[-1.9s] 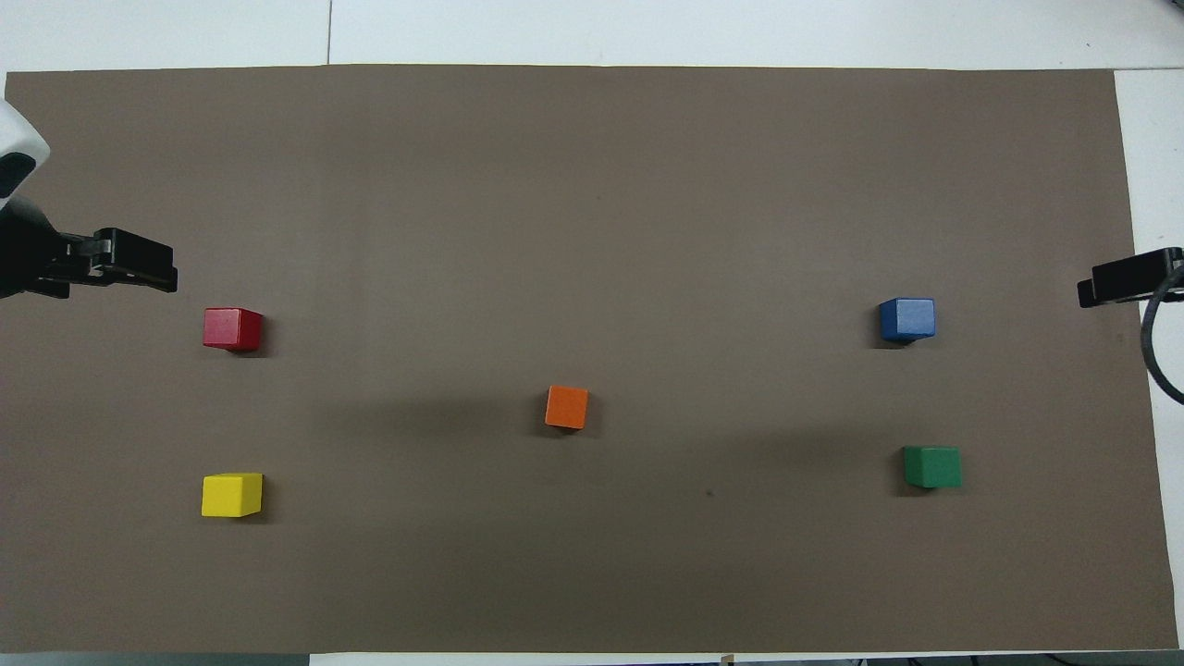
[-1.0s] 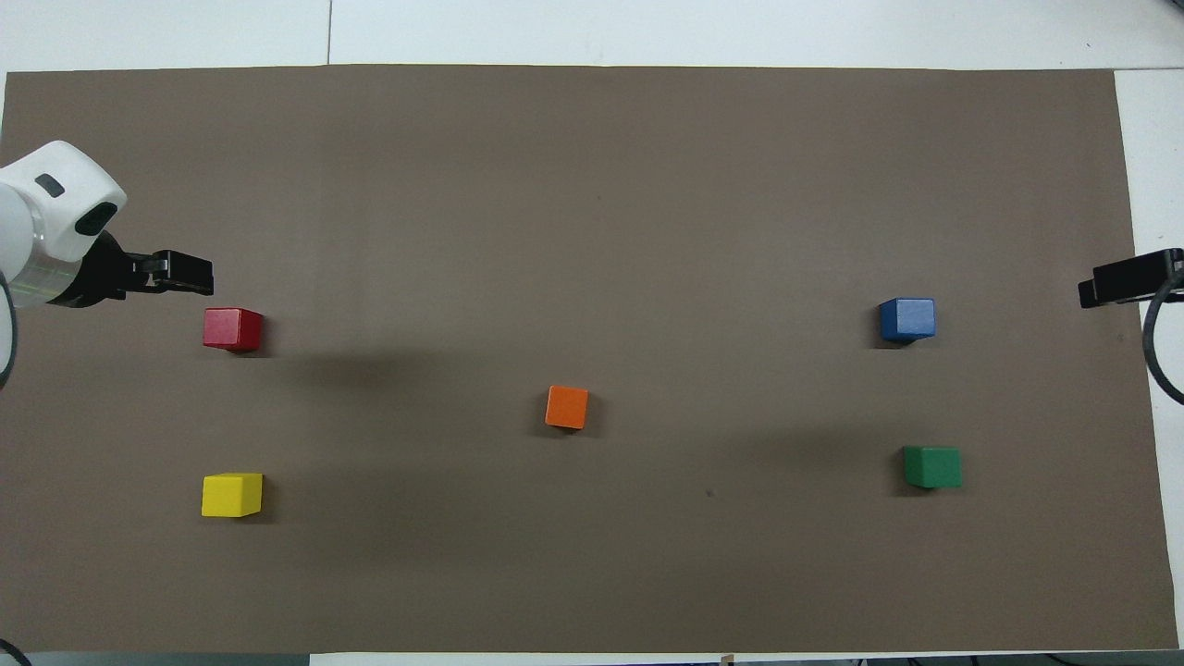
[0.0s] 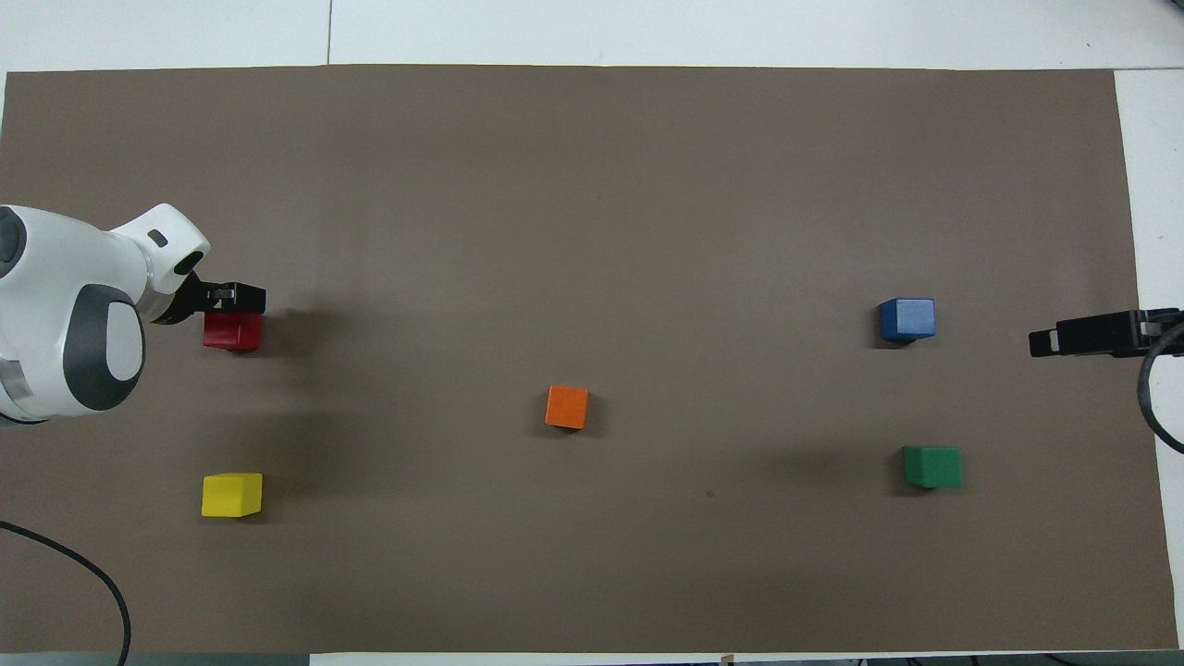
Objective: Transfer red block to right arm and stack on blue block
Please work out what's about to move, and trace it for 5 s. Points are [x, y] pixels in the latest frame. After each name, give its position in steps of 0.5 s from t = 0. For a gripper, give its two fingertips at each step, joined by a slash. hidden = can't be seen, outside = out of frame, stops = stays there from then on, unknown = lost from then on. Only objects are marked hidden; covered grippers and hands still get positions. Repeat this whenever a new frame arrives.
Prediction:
red block: [233, 329] [227, 331] [270, 335] [436, 368] [557, 377] [578, 373] [580, 387] [589, 398] [597, 407] [597, 409] [586, 407]
robot's left gripper: [255, 300]/[190, 302] [250, 324]/[213, 326] [291, 308]/[243, 326] [467, 356]/[426, 405] [571, 332]/[557, 393] [578, 341]/[566, 403] [580, 350]/[568, 412] [586, 363]/[574, 423] [599, 373]/[587, 433] [598, 374]/[587, 433] [585, 371]/[574, 429]
robot's right gripper: [1112, 344]/[1036, 344] [995, 345]/[961, 345] [913, 354]/[927, 357] [829, 377]/[888, 388] [725, 413]/[805, 439] [658, 443]/[747, 469] [598, 440]/[691, 462] [575, 404]/[668, 431] [564, 389]/[654, 415] [545, 384]/[636, 411] [546, 396]/[601, 411]

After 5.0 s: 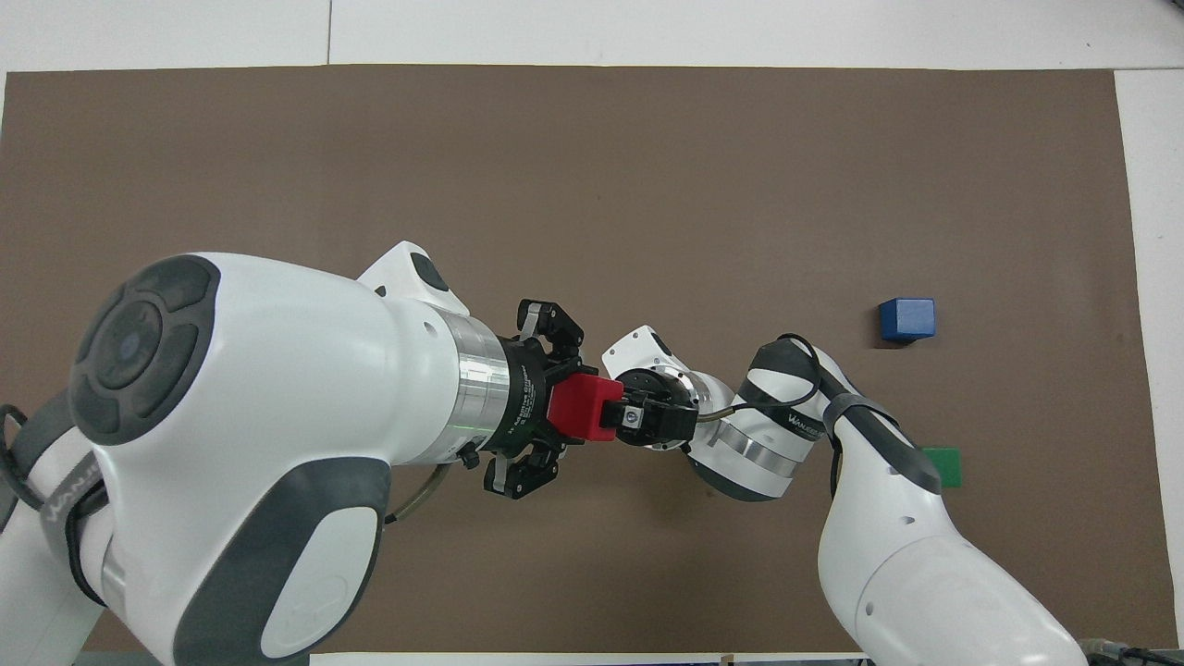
red block: [586, 407] [579, 405] [557, 401] [553, 373] [551, 323] [585, 305] [616, 323] [636, 338] [728, 340] [867, 346] [1006, 358]
robot's left gripper: [585, 371]/[574, 429] [575, 343]/[557, 445] [414, 300]/[379, 396] [264, 308]/[190, 361] [216, 270]/[121, 293] [234, 262]/[146, 284] [221, 281]/[134, 308] [223, 261]/[129, 286] [180, 247]/[80, 272] [156, 255]/[56, 283] [136, 248]/[34, 278]
robot's right gripper: [546, 396]/[601, 411] [526, 393]/[578, 408] [525, 393]/[577, 408] [516, 373]/[573, 386] [500, 316]/[549, 316] [548, 294]/[604, 273] [573, 334]/[591, 319] [626, 333]/[611, 331] [720, 332]/[686, 343] [876, 337]/[831, 354] [1028, 360]/[977, 369]

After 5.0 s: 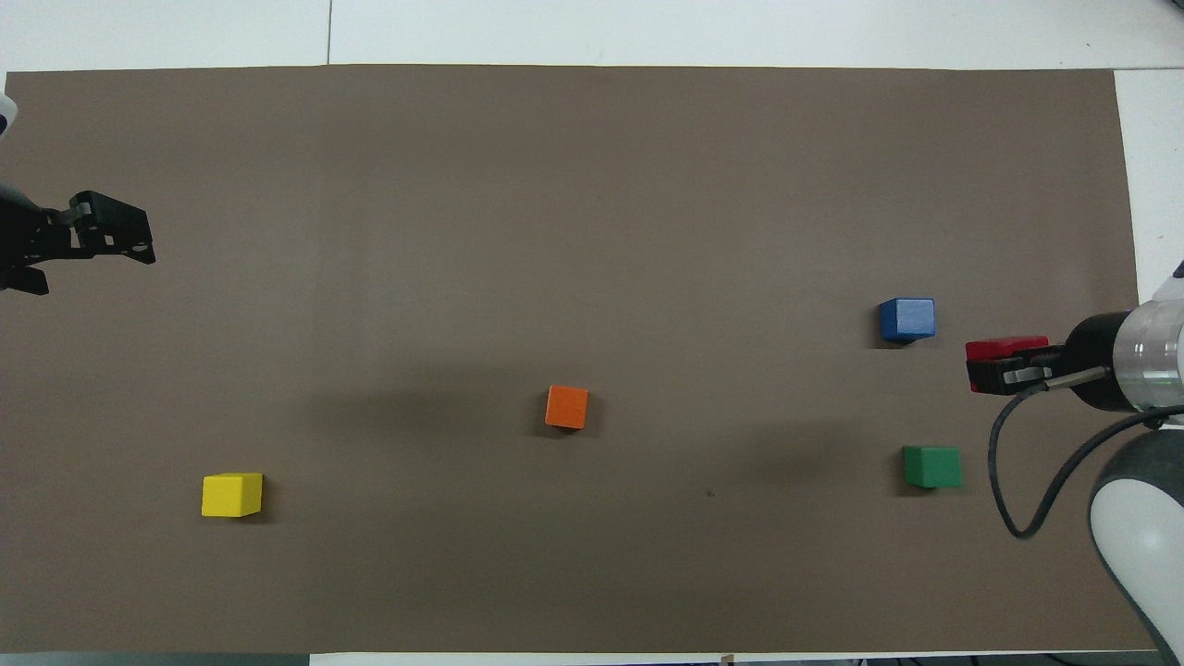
red block: [1006, 359] [989, 348] [965, 328] [948, 311] [930, 307] [923, 305] stops
robot's right gripper: [1026, 358]/[974, 368] [1008, 350]/[960, 350] [985, 320]/[940, 324] [969, 307]/[925, 312] [950, 303]/[908, 308] [939, 303]/[899, 307] [943, 297]/[891, 301] [954, 293]/[887, 299] [1015, 255]/[938, 268] [1078, 279]/[991, 295] [1157, 317]/[1061, 330]

